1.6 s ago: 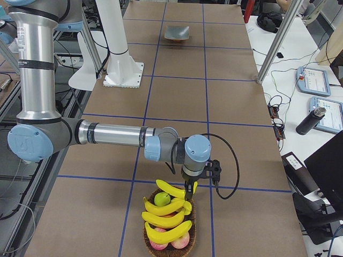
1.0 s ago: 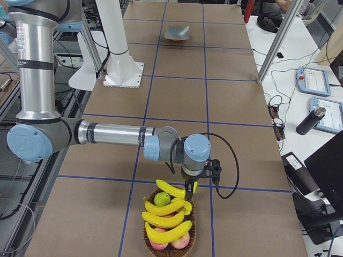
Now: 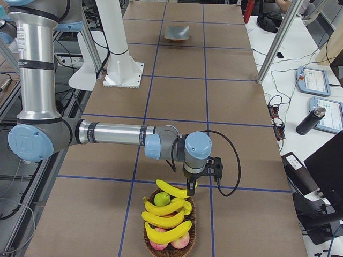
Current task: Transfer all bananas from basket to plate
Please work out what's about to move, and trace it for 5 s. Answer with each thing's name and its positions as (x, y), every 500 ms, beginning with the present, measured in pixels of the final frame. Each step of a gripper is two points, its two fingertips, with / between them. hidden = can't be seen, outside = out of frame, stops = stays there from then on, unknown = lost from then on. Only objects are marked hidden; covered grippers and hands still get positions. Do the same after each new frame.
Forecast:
robot's right gripper: (190, 171)/(189, 191) (190, 173)/(189, 192) (187, 174)/(187, 194) (184, 190)/(186, 212) (183, 210)/(188, 234) (178, 216)/(182, 240) (175, 216)/(179, 239) (174, 219)/(179, 241) (173, 221)/(178, 243) (174, 224)/(178, 241) (173, 225)/(177, 241)

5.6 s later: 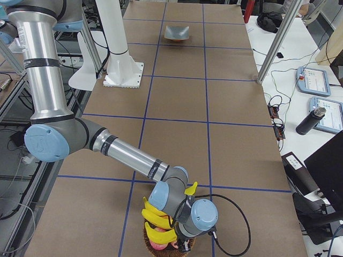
yellow banana: (168, 235) (168, 235) (167, 235) (167, 235) (167, 235) (166, 235) (169, 231) (176, 222) (202, 192) (224, 143) (224, 104)
robot's left gripper: outside outside outside outside outside outside outside outside outside outside (214, 8)/(213, 10)
robot's right gripper: (173, 226)/(177, 242) (173, 226)/(177, 243) (172, 227)/(175, 243) (170, 227)/(173, 243) (169, 228)/(171, 243) (168, 231)/(170, 240) (171, 229)/(172, 238) (183, 217)/(184, 227) (209, 186)/(210, 195) (223, 136)/(223, 144) (217, 96)/(216, 102)

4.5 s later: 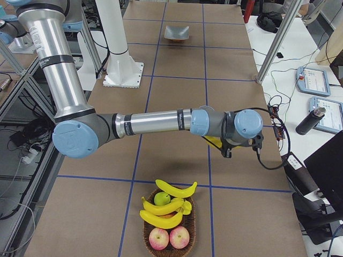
yellow banana: (224, 142) (224, 103) (218, 79) (208, 66) (202, 59) (198, 56) (195, 54) (192, 53) stops
robot's left gripper: outside (214, 8)/(213, 11) (212, 18)/(212, 18) (206, 27)/(205, 27) (197, 36)/(195, 35) (189, 40)/(187, 38) (189, 42)/(187, 40) (189, 44)/(187, 42) (187, 47)/(185, 44) (186, 47)/(184, 45) (183, 49)/(182, 47)
robot's right gripper: (223, 135)/(223, 143) (217, 95)/(216, 101) (210, 75)/(209, 81) (200, 66)/(199, 71) (195, 58)/(195, 63) (192, 55)/(192, 60) (190, 52)/(191, 57) stops

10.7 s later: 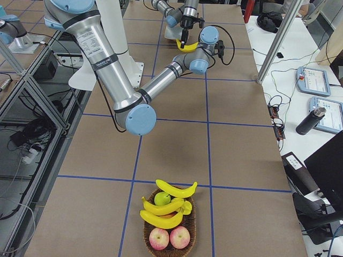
yellow banana: (188, 48) (194, 36) (201, 25) (199, 19) (191, 18) (187, 22) (183, 26) (180, 31) (179, 32) stops
robot's left gripper: (183, 48)/(182, 47) (195, 34)/(195, 34) (197, 24)/(198, 24) (191, 19)/(191, 21) (181, 17)/(181, 20) (175, 22)/(174, 25) (173, 25)/(172, 28) (173, 26)/(172, 30) (173, 26)/(172, 30) (175, 23)/(173, 31) (187, 17)/(186, 24)
robot's right gripper: (200, 53)/(201, 67) (213, 65)/(211, 80) (223, 81)/(221, 96) (225, 89)/(224, 103) (224, 95)/(223, 109) (223, 104)/(223, 118) (221, 110)/(223, 124) (221, 111)/(223, 125) (221, 111)/(223, 125) (221, 112)/(223, 125) (221, 122)/(224, 136)

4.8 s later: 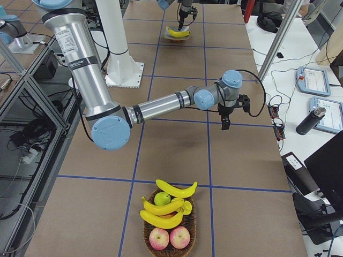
robot's left gripper: (181, 20)/(179, 28) (194, 13)/(194, 20) (200, 12)/(199, 19) (200, 12)/(200, 19) (200, 13)/(200, 20) (200, 14)/(199, 20) stops
robot's right gripper: (221, 115)/(224, 129) (221, 137)/(226, 152) (213, 163)/(218, 180) (203, 172)/(207, 191) (191, 177)/(195, 197) (177, 196)/(179, 217) (163, 201)/(161, 223) (159, 201)/(156, 223) (155, 205)/(150, 227) stops

